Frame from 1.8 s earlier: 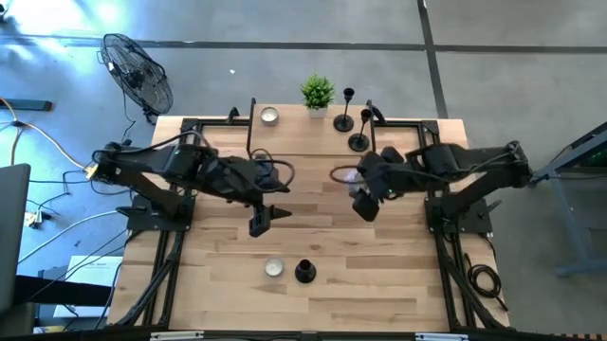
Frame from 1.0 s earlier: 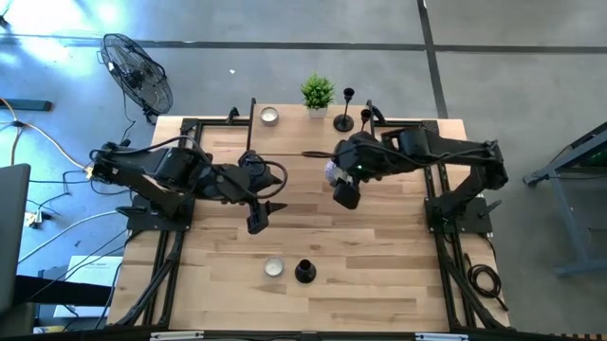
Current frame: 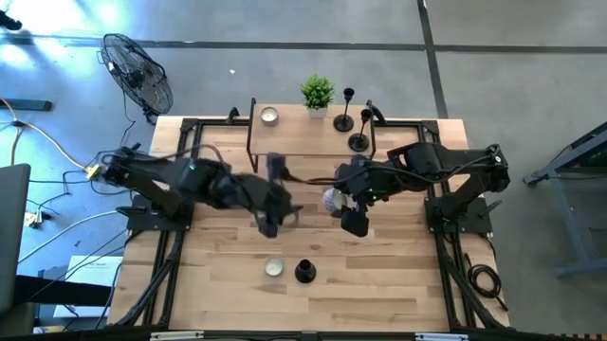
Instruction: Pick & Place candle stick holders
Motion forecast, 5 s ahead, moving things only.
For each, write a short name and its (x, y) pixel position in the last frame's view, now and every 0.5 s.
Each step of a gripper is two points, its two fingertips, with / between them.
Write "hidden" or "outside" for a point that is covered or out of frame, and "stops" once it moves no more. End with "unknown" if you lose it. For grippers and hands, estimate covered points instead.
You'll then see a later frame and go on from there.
patterned candle tin: (334, 201) (335, 206) (334, 211) (331, 216) (332, 217) (333, 216) (334, 216) (331, 217) stops
robot's left gripper: (306, 183)/(303, 206) (318, 190)/(312, 200) (329, 210)/(320, 218) (331, 214)/(322, 222) (329, 213)/(321, 222) (330, 214)/(321, 223) (327, 211)/(319, 221) (328, 212)/(320, 222) (332, 210)/(323, 220) (333, 214)/(324, 224) (334, 218)/(324, 227)
robot's right gripper: (333, 215)/(337, 195) (334, 222)/(337, 203) (335, 224)/(337, 205) (330, 235)/(332, 216) (333, 232)/(335, 213) (334, 230)/(337, 211) (334, 230)/(337, 211) stops

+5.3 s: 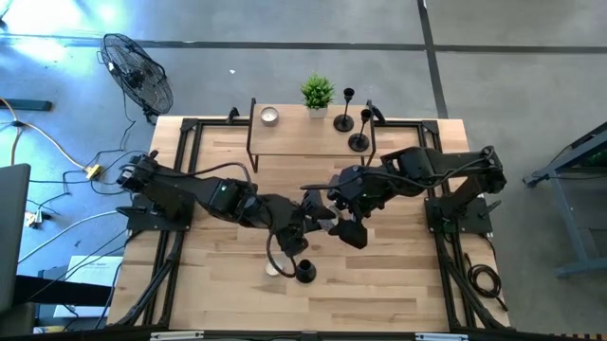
patterned candle tin: (329, 219) (329, 217) (330, 215) (329, 206) (318, 181) (296, 149) (282, 132) stops
robot's left gripper: (336, 216)/(325, 225) (335, 216)/(327, 222) (335, 214)/(327, 220) (333, 207)/(327, 214) (321, 177)/(319, 186) (287, 138)/(290, 149) (275, 117)/(280, 128) (284, 128)/(287, 138) (281, 131)/(283, 141) (282, 133)/(283, 142) (284, 137)/(285, 150)
robot's right gripper: (331, 233)/(333, 214) (331, 232)/(333, 213) (330, 233)/(333, 211) (339, 213)/(345, 187) (353, 195)/(361, 168) (355, 203)/(361, 174) (362, 220)/(365, 188) (369, 225)/(372, 192) stops

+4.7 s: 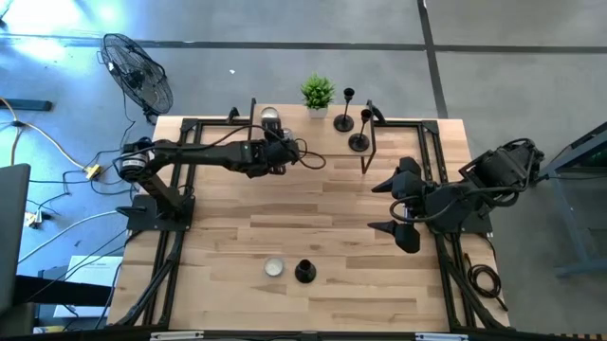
robot's left gripper: (283, 134)/(284, 144) (285, 140)/(286, 151) (286, 139)/(285, 148) (290, 152)/(292, 164) (277, 209)/(275, 223) (280, 224)/(279, 237) (289, 239)/(285, 253) (303, 258)/(300, 272) (304, 253)/(304, 266) (304, 259)/(305, 272) (302, 258)/(303, 271)
robot's right gripper: (369, 225)/(372, 192) (370, 226)/(373, 193) (370, 227)/(373, 194) (371, 227)/(373, 194) (371, 226)/(373, 193) (366, 221)/(372, 190) (349, 243)/(356, 214) (357, 254)/(361, 223) (376, 266)/(373, 233) (382, 271)/(378, 236) (382, 270)/(378, 236)

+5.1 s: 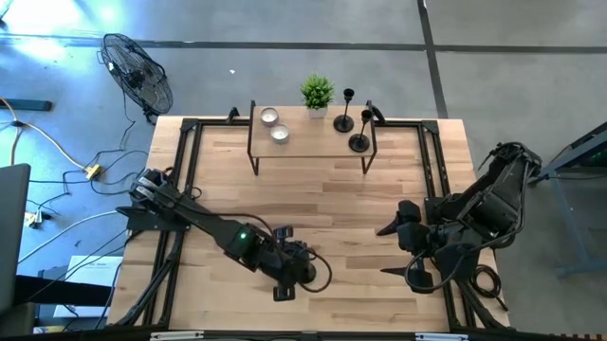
black candlestick holder: (305, 271) (305, 271) (305, 271) (305, 271) (305, 271) (307, 266) (309, 260) (312, 253) (312, 244) (312, 233) (312, 223)
robot's left gripper: (301, 260)/(302, 272) (305, 252)/(305, 265) (305, 253)/(305, 265) (304, 253)/(305, 264) (305, 253)/(305, 265) (305, 256)/(306, 264) (304, 261)/(304, 262) (302, 252)/(302, 252) (310, 235)/(310, 235) (319, 225)/(319, 225) (320, 226)/(320, 226)
robot's right gripper: (382, 270)/(378, 236) (381, 269)/(378, 235) (382, 269)/(378, 235) (382, 268)/(379, 234) (383, 267)/(379, 234) (383, 267)/(380, 233) (379, 259)/(379, 225) (377, 260)/(376, 225) (356, 251)/(358, 217) (337, 249)/(337, 215) (323, 248)/(321, 216)

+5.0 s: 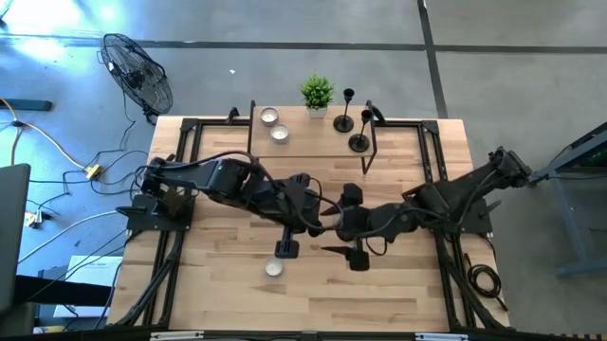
black candlestick holder: (312, 223) (312, 222) (313, 222) (313, 222) (301, 233) (286, 247) (274, 259) stops
robot's left gripper: (320, 226)/(320, 226) (320, 226)/(320, 226) (321, 223)/(321, 223) (320, 224)/(320, 224) (322, 216)/(322, 219) (328, 209)/(328, 213) (318, 212)/(318, 216) (302, 213)/(302, 217) (293, 209)/(293, 226) (284, 213)/(281, 245) (266, 230)/(263, 259)
robot's right gripper: (323, 248)/(321, 216) (321, 240)/(319, 222) (321, 232)/(321, 228) (322, 232)/(322, 231) (323, 230)/(323, 229) (325, 230)/(325, 229) (326, 231)/(326, 231) (327, 233)/(327, 228) stops

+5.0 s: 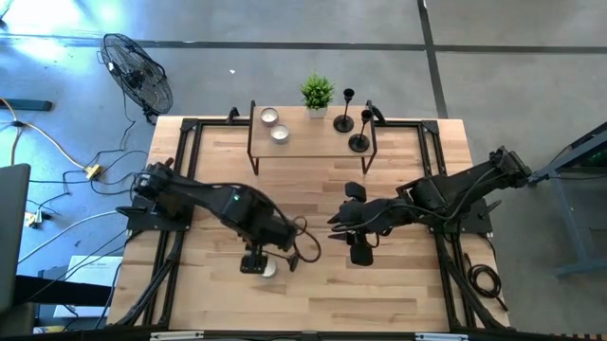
black candlestick holder: (274, 256) (274, 258) (274, 258) (274, 257) (275, 256) (275, 255) (275, 254) (275, 254) (274, 254) (272, 252) (268, 244)
robot's left gripper: (266, 230)/(263, 259) (250, 231)/(245, 258) (250, 234)/(247, 259) (258, 240)/(254, 265) (257, 238)/(254, 263) (256, 235)/(252, 259) (256, 236)/(252, 260) (256, 239)/(252, 263) (255, 246)/(253, 257) (252, 246)/(251, 252) (247, 235)/(245, 241)

